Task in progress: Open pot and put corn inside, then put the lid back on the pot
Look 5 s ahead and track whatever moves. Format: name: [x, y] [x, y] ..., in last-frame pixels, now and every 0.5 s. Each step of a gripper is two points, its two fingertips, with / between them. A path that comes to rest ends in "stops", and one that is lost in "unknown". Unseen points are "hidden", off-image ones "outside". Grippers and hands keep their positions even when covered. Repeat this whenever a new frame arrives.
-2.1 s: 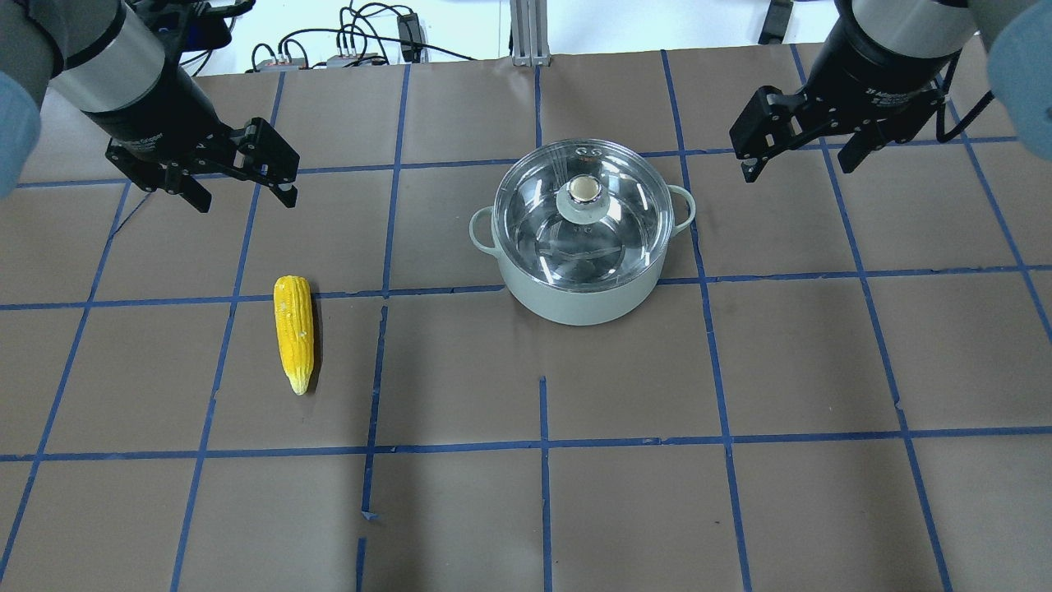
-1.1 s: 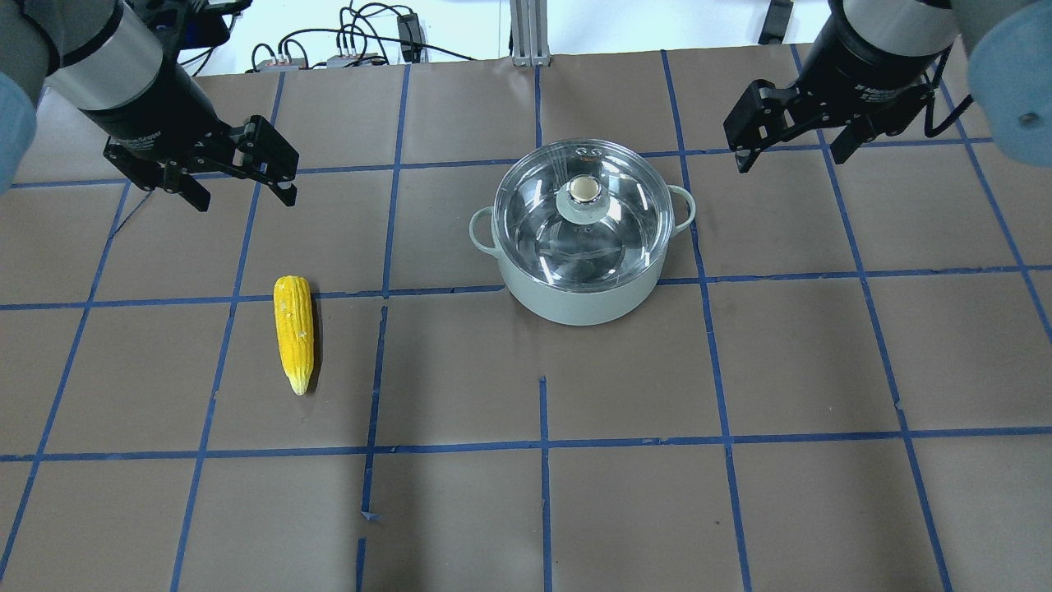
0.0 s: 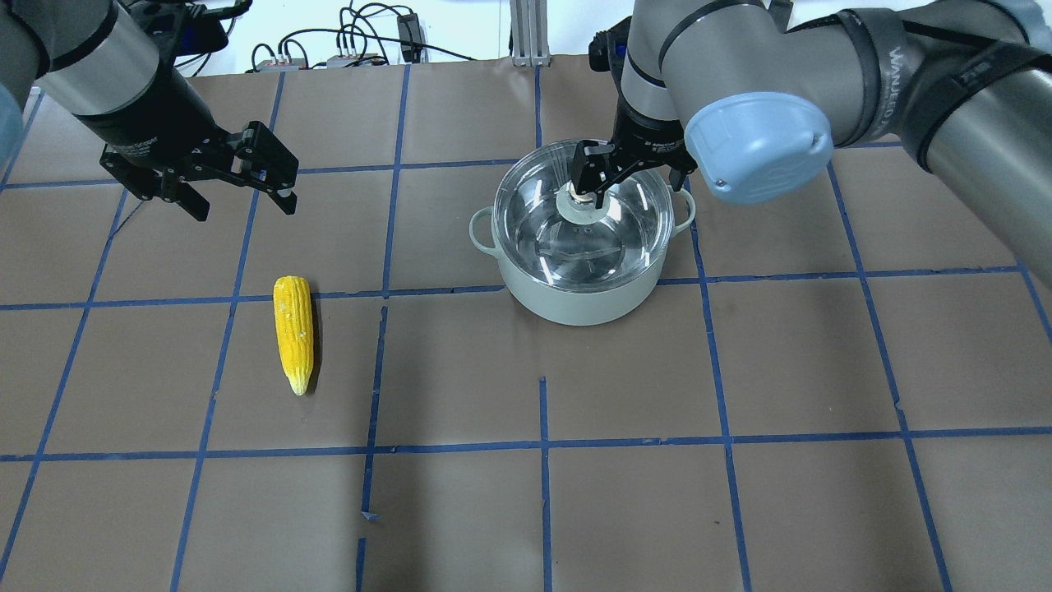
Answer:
robot's left gripper: [209, 213]/[290, 207] [212, 215]/[292, 208] [214, 214]/[294, 207] [204, 210]/[285, 203] [213, 235]/[286, 230] [210, 247]/[273, 238] [228, 279]/[286, 260] [241, 306]/[298, 284] [257, 314]/[312, 292] [269, 310]/[318, 291] [280, 299]/[303, 290]
robot's right gripper: [598, 204]/[669, 190] [591, 212]/[661, 199] [568, 208]/[635, 193] [558, 177]/[624, 162] [560, 168]/[625, 171] [558, 181]/[623, 184] [551, 195]/[616, 197] [554, 195]/[614, 194] [556, 193]/[608, 193] [564, 195]/[600, 195] [566, 192]/[602, 192]

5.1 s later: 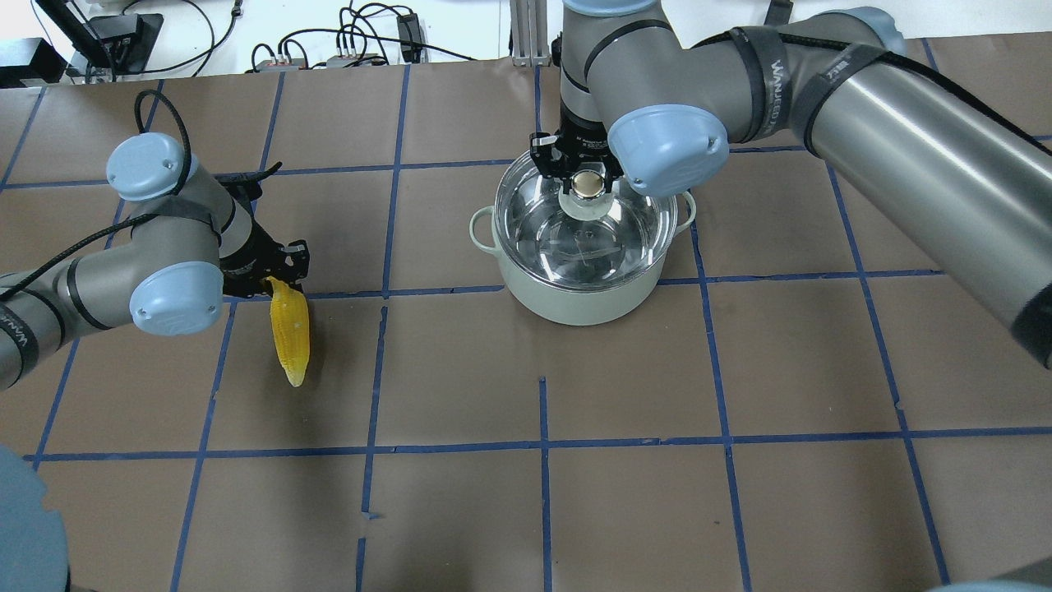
yellow corn cob: [289, 326] [270, 308] [351, 270] [445, 230] [529, 197] [551, 210] [572, 222] [576, 227] [569, 227] stops
glass pot lid: [585, 209] [600, 197] [667, 207] [740, 219] [804, 230] [804, 226] [804, 222] [756, 225] [682, 232] [617, 237] [603, 230]
robot's left gripper: [279, 295]/[298, 288] [262, 277]/[281, 270] [298, 214]/[318, 203] [428, 180]/[443, 166] [497, 178]/[509, 164] [503, 193]/[529, 163] [453, 194]/[504, 151] [329, 181]/[388, 153] [214, 210]/[287, 190] [158, 216]/[244, 200] [145, 215]/[234, 207]
robot's right gripper: [567, 190]/[604, 190] [579, 169]/[619, 169] [671, 127]/[715, 125] [778, 141]/[827, 140] [782, 202]/[833, 200] [782, 207]/[832, 204] [787, 192]/[838, 188] [743, 184]/[790, 181] [645, 200]/[686, 198] [595, 218]/[633, 214] [575, 198]/[613, 194]

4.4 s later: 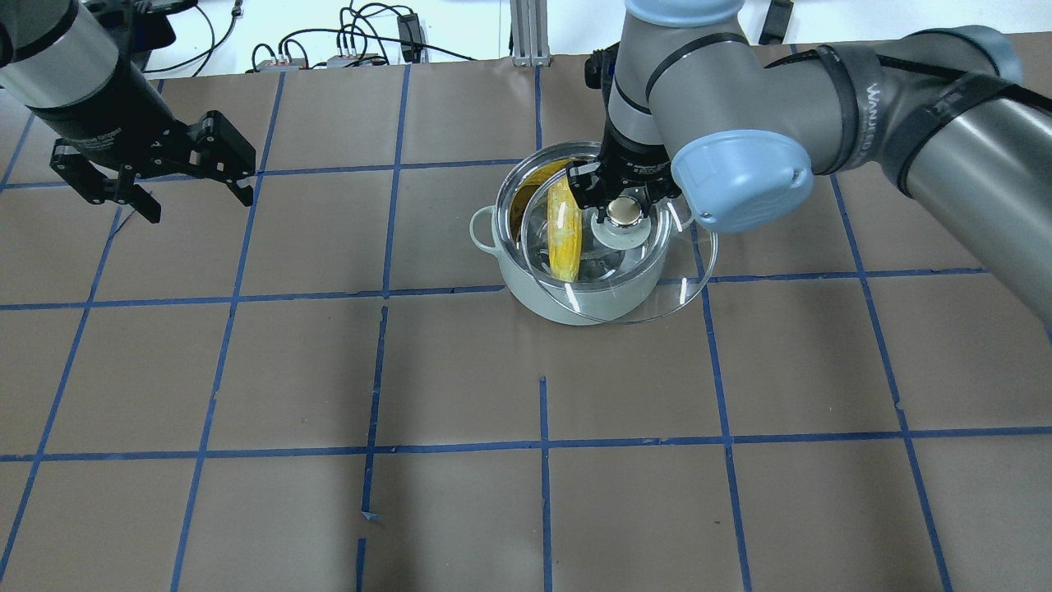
glass pot lid: [620, 238] [605, 231] [590, 224] [585, 222] stops
robot's left gripper: [163, 215]/[247, 199] [145, 212]/[234, 204] [148, 231]/[238, 217] [144, 230]/[235, 216] [150, 236]/[239, 223] [182, 224]/[266, 212] [235, 184]/[313, 179] [266, 187]/[344, 185] [285, 192]/[363, 193] stops
robot's right gripper: [599, 218]/[638, 214] [578, 199]/[616, 195] [566, 203]/[603, 198] [564, 205]/[600, 200] [561, 204]/[597, 199] [560, 203]/[595, 198] [560, 203]/[595, 198] [561, 203]/[596, 198] [562, 198]/[598, 192] [550, 183]/[604, 175] [572, 147]/[633, 139]

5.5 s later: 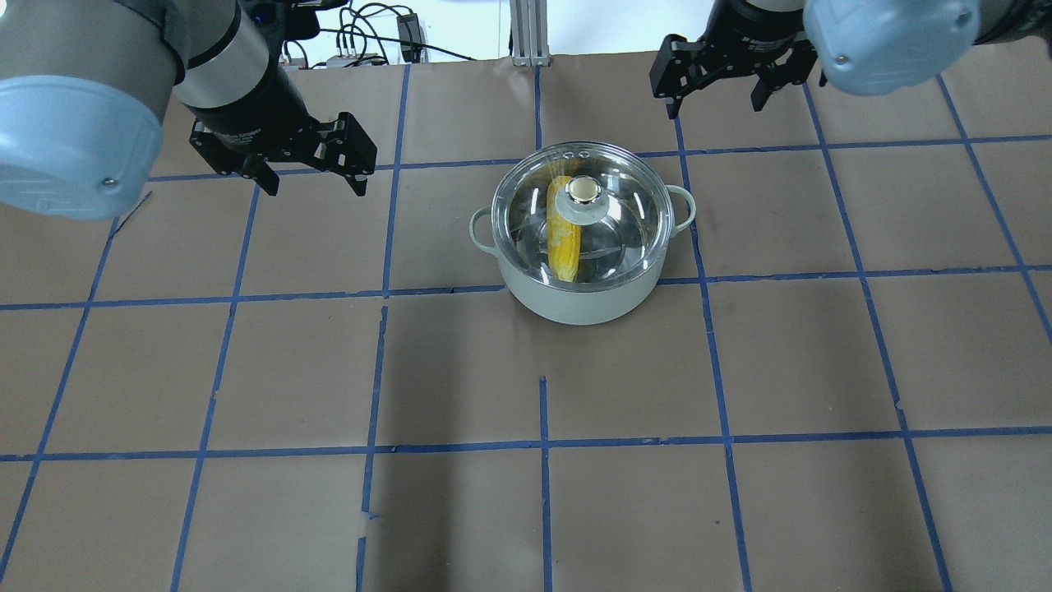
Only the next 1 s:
robot's right gripper: [669, 117]/[747, 112] [726, 184]/[813, 183] [757, 187]/[851, 187]

